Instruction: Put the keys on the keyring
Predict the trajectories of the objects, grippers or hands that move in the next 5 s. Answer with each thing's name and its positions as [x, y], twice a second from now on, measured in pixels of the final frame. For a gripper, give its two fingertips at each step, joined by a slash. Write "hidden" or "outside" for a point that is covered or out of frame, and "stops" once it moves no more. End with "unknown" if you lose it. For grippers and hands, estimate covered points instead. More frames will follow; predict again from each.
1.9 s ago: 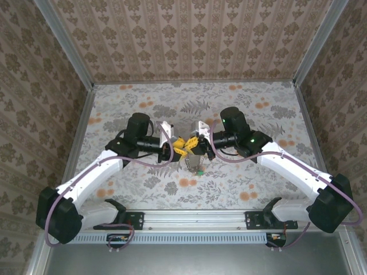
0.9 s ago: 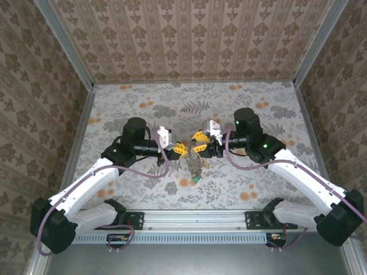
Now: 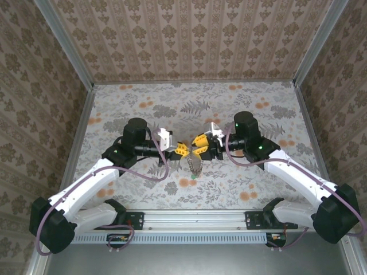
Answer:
large metal keyring: [194, 162] [193, 163] [193, 164] [200, 165] [204, 164] [202, 162] [200, 163] [199, 162] [199, 160] [200, 162] [200, 165]
key with green tag: [194, 176] [192, 180] [192, 181] [201, 179] [210, 176] [211, 175] [211, 175] [213, 172] [211, 169] [215, 166] [214, 169]
key with blue tag: hidden hidden hidden [197, 179] [207, 176] [210, 175] [211, 175] [212, 172] [209, 170] [215, 168] [214, 171]
robot's left gripper: [189, 152]/[189, 152] [189, 155]/[189, 155] [187, 149]/[188, 163] [186, 148]/[187, 159] [197, 146]/[198, 154] [199, 147]/[200, 152] [196, 148]/[197, 156] [195, 150]/[196, 159] [196, 148]/[196, 153] [197, 152]/[197, 152] [198, 157]/[198, 157]
robot's right gripper: [193, 152]/[192, 145] [191, 152]/[191, 151] [194, 154]/[194, 154] [203, 155]/[203, 154] [206, 154]/[206, 154] [203, 152]/[202, 151] [202, 154]/[202, 153] [200, 150]/[200, 149] [199, 149]/[198, 149] [198, 149]/[198, 148] [206, 148]/[206, 141]

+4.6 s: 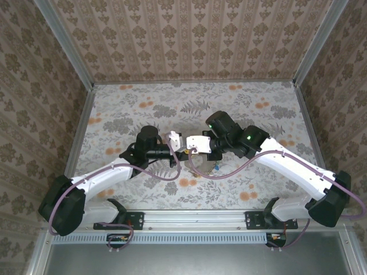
large metal keyring: [201, 163] [199, 165] [199, 168] [199, 171] [198, 171] [198, 170] [197, 170] [195, 165] [194, 166] [194, 166] [193, 161]
key with green tag: [216, 166] [214, 170] [212, 175] [211, 180] [211, 181] [210, 181] [208, 181] [212, 180] hidden hidden [171, 151]
key with blue tag: [217, 168] [214, 172] [211, 177] [209, 181] [210, 183] [208, 182] [206, 181] [210, 179] hidden hidden [210, 161]
key with yellow tag: [197, 175] [195, 177] [193, 179] [192, 181] [192, 182] [196, 181] [200, 181] [204, 182] [190, 175] [181, 177] [191, 175]
robot's left gripper: [196, 152]/[196, 152] [198, 158]/[198, 158] [198, 161]/[198, 161] [198, 163]/[198, 163] [198, 165]/[198, 165] [197, 167]/[197, 167] [197, 167]/[197, 167] [193, 150]/[193, 163] [200, 149]/[199, 160] [203, 149]/[201, 160] [192, 134]/[191, 144]
robot's right gripper: [198, 149]/[198, 149] [207, 148]/[207, 141] [203, 156]/[203, 151] [204, 161]/[203, 156] [203, 163]/[202, 157] [203, 167]/[201, 162] [201, 165]/[200, 165] [203, 160]/[203, 159] [205, 156]/[205, 156] [207, 153]/[206, 153] [203, 150]/[203, 150]

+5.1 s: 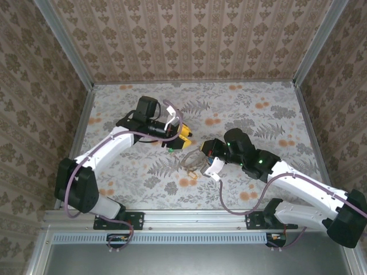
large metal keyring: [193, 160] [194, 158] [202, 159] [201, 158] [199, 156] [196, 148] [194, 136] [195, 137] [196, 143] [194, 143] [192, 142]
key with blue tag: [210, 161] [202, 152] hidden hidden hidden hidden hidden hidden hidden hidden hidden
key with yellow tag: [193, 175] [191, 174] [208, 174] [200, 169] [192, 168] [190, 163] [191, 155] [191, 156] [192, 160] stops
robot's left gripper: [192, 136]/[191, 143] [197, 142]/[195, 149] [202, 148]/[199, 155] [193, 138]/[192, 150] [197, 149]/[197, 151] [193, 143]/[193, 143] [190, 135]/[190, 135] [193, 137]/[193, 137] [195, 141]/[195, 141] stops
robot's right gripper: [202, 147]/[201, 147] [200, 140]/[200, 140] [200, 140]/[200, 140] [199, 140]/[199, 139] [200, 139]/[199, 139] [206, 144]/[203, 140] [192, 145]/[194, 138] [195, 136]/[196, 129] [197, 135]/[198, 130] [195, 137]/[196, 132] [194, 134]/[195, 129]

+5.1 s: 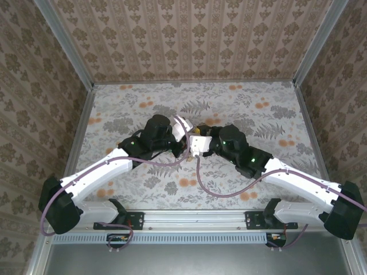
large metal keyring: [192, 142] [191, 140] [192, 141] [196, 144] [198, 146] [197, 147] [196, 151] [194, 156] [192, 160] [192, 160] [195, 164]
key with blue tag: hidden hidden [205, 146] hidden hidden hidden hidden hidden [197, 153] [194, 149] [195, 153]
key with yellow tag: [189, 159] [184, 162] [187, 163] [191, 168] [194, 169] [196, 166] [195, 171] [192, 179] [188, 185] [189, 184] [194, 184]
robot's left gripper: [193, 140]/[193, 140] [193, 137]/[193, 138] [195, 137]/[195, 137] [193, 138]/[198, 143] [187, 137]/[195, 146] [185, 144]/[188, 153] [188, 146]/[189, 153] [190, 146]/[191, 152] [191, 144]/[192, 149] [193, 148]/[194, 149] [192, 155]/[192, 155]
robot's right gripper: [194, 133]/[195, 128] [195, 127]/[195, 126] [197, 126]/[197, 125] [201, 128]/[202, 128] [203, 133]/[203, 133] [199, 138]/[200, 138] [197, 144]/[197, 144] [196, 145]/[196, 144] [195, 146]/[196, 146] [195, 147]/[196, 146] [196, 154]/[197, 149]

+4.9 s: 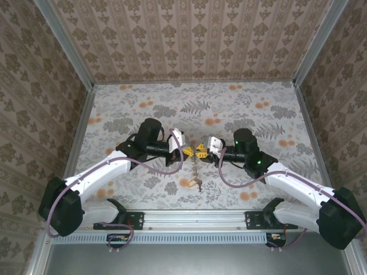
large metal keyring: [195, 164] [194, 167] [191, 168] [191, 167] [192, 166] [192, 165] [192, 165] [173, 158] [151, 149] [144, 147] [137, 144]
key with yellow tag: [194, 184] [192, 186] [187, 189] [188, 188] [190, 187] [190, 187] [190, 186] [173, 179] [151, 171] [150, 164] [149, 157]
robot's left gripper: [193, 154]/[193, 154] [191, 156]/[191, 156] [191, 156]/[191, 156] [191, 156]/[191, 156] [191, 149]/[192, 156] [185, 147]/[186, 156] [189, 151]/[189, 155] [188, 153]/[188, 153] [147, 137]/[147, 137] [124, 135]/[124, 135] [123, 134]/[123, 134]
robot's right gripper: [196, 153]/[197, 149] [195, 155]/[195, 151] [195, 161]/[195, 155] [193, 161]/[193, 155] [192, 153]/[192, 153] [192, 151]/[192, 151] [192, 152]/[192, 151] [192, 154]/[193, 147] [191, 131]/[196, 127] [170, 147]/[178, 144] [168, 157]/[175, 153]

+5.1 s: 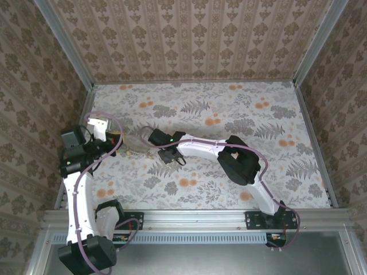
large metal keyring: [136, 144] [134, 148] [137, 151] [149, 152] [165, 156] [180, 159] [182, 152] [183, 152] [182, 152] stops
key with yellow tag: [149, 155] [147, 164] [148, 169] [155, 171] [172, 176] [194, 178] [183, 164] [188, 170] [188, 170] [188, 170] [185, 178]
robot's left gripper: [123, 134]/[123, 134] [124, 136]/[124, 136] [125, 137]/[125, 137] [148, 143]/[148, 143] [162, 145]/[162, 145] [171, 145]/[171, 145] [175, 142]/[175, 142] [176, 142]/[176, 142] [177, 142]/[177, 142] [176, 141]/[176, 141] [177, 139]/[177, 139]
robot's right gripper: [168, 157]/[174, 153] [169, 153]/[172, 151] [172, 152]/[172, 152] [183, 147]/[183, 146] [180, 143]/[181, 142] [179, 144]/[179, 143] [180, 141]/[180, 141] [180, 141]/[180, 140] [181, 139]/[181, 138] [184, 137]/[184, 137] [186, 139]/[186, 139]

